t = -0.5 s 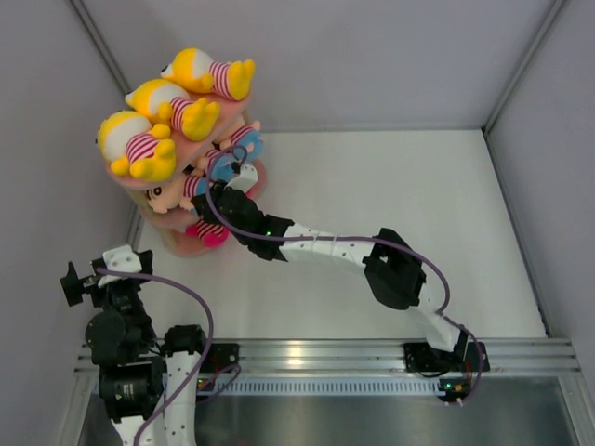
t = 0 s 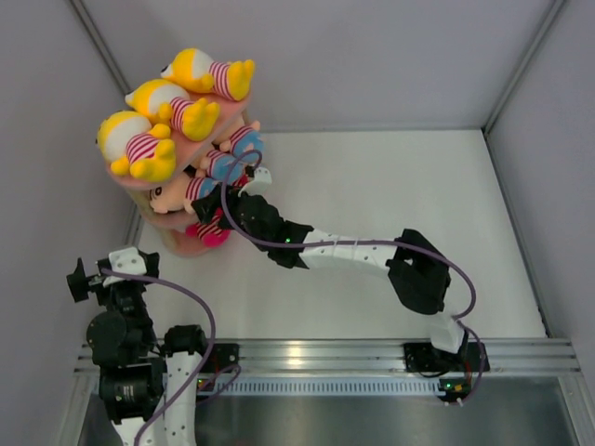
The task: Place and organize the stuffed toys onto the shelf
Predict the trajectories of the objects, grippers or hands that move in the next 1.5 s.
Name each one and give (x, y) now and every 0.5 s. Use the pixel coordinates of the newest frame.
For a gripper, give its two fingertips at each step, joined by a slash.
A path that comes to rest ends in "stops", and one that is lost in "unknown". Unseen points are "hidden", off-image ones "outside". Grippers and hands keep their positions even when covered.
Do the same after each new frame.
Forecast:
robot's left gripper: (81, 258)/(130, 246) (112, 254)/(159, 250) (129, 257)/(172, 256) (132, 260)/(173, 258)
robot's right gripper: (193, 203)/(219, 205) (233, 205)/(261, 200) (363, 202)/(393, 207) (387, 216)/(418, 222)

